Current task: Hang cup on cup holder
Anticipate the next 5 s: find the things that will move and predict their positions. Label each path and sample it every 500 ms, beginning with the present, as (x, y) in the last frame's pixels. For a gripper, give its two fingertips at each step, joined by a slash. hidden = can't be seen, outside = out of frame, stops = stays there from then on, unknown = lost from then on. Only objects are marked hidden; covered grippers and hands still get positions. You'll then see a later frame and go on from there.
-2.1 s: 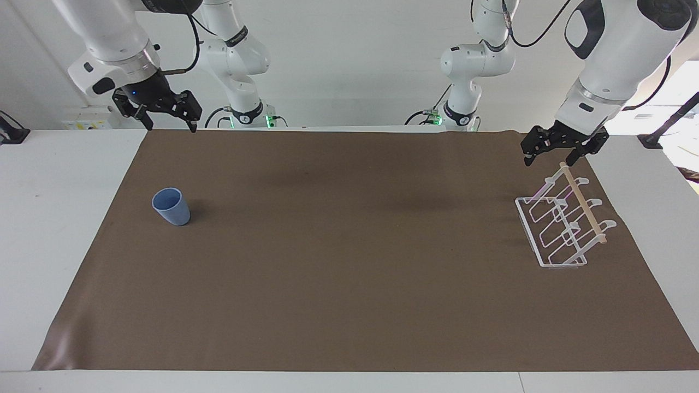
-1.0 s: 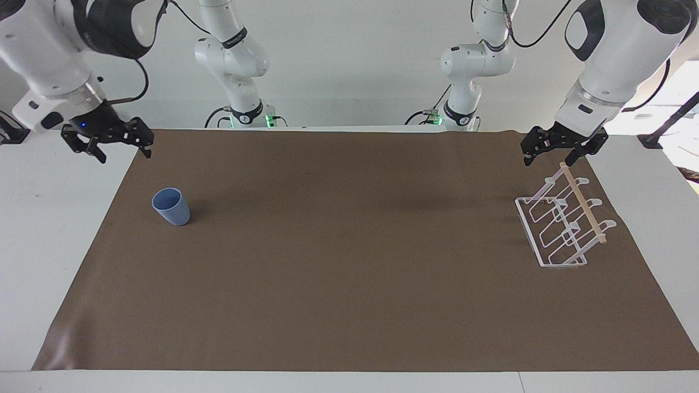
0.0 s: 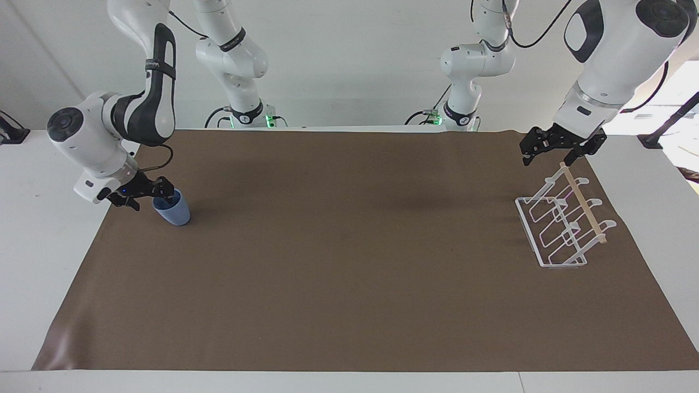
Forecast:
blue plastic cup: (171, 206) (172, 206) (179, 199) (223, 183) (304, 166) (357, 154) (371, 151) (371, 151) (370, 152) (365, 151) (384, 163)
robot's left gripper: (528, 162)/(567, 162) (528, 162)/(566, 162) (528, 162)/(566, 162) (522, 158)/(557, 152) (465, 162)/(482, 143) (402, 151)/(401, 125) (389, 153)/(383, 125) (379, 169)/(372, 140) (370, 172)/(366, 150) (365, 171)/(361, 149) (380, 182)/(377, 159)
robot's right gripper: (140, 208)/(170, 201) (153, 210)/(170, 206) (161, 207)/(162, 206) (212, 188)/(213, 188) (301, 169)/(302, 168) (352, 159)/(353, 158) (361, 155)/(362, 154) (364, 153)/(365, 153) (361, 156)/(362, 155) (358, 154)/(367, 150) (278, 180)/(305, 174)

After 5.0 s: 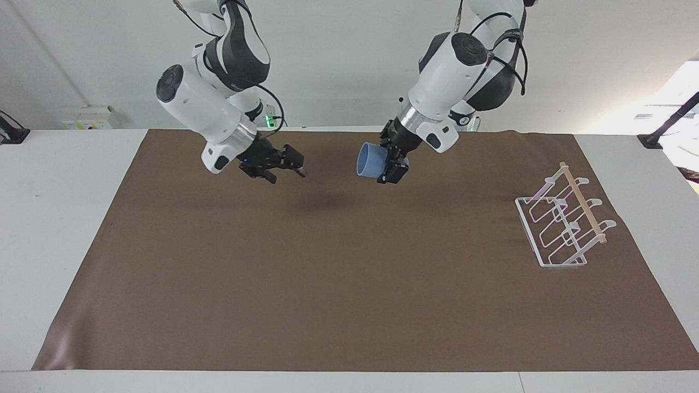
blue plastic cup: (381, 162) (454, 182) (517, 194) (560, 208) (593, 217) (591, 218) (571, 229) (561, 234) stops
robot's left gripper: (378, 181)/(375, 158) (458, 202)/(456, 179) (522, 212)/(524, 187) (570, 227)/(571, 200) (603, 234)/(601, 205) (601, 235)/(597, 207) (596, 239)/(591, 205) (611, 223)/(599, 189) (619, 206)/(612, 171) (551, 221)/(566, 193) (541, 192)/(572, 179)
robot's right gripper: (282, 179)/(309, 172) (204, 185)/(233, 187) (151, 157)/(187, 161) (135, 124)/(175, 128) (130, 131)/(170, 135) (130, 131)/(170, 133) (133, 131)/(173, 133) (148, 133)/(188, 133) (138, 131)/(178, 132) stops

